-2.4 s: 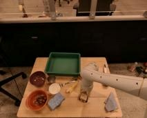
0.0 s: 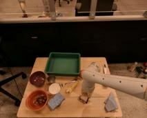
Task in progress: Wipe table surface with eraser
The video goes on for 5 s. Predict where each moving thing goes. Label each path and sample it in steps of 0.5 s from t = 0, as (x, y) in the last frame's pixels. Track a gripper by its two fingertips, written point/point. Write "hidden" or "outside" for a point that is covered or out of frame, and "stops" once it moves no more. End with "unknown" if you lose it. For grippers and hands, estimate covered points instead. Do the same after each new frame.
small block eraser: (84, 99) (85, 99) (88, 100) (89, 98) (88, 100) (87, 102) (88, 100) (85, 98) (83, 101) (84, 103) (87, 101)
robot's right gripper: (85, 95)/(84, 94) (86, 95)/(85, 95) (89, 96)/(88, 95) (91, 95)/(89, 95) (86, 97)/(84, 96) (87, 100)/(86, 99) (90, 97)/(89, 96) (87, 95)/(86, 94) (83, 99)/(82, 98) (85, 102)/(84, 102) (90, 100)/(88, 100)

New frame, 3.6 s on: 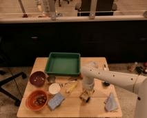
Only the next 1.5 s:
small block eraser: (85, 98) (83, 102) (84, 103) (88, 101)
robot's right gripper: (86, 95)/(85, 94) (83, 100)/(82, 99) (87, 102)/(85, 102) (90, 99)/(89, 99)

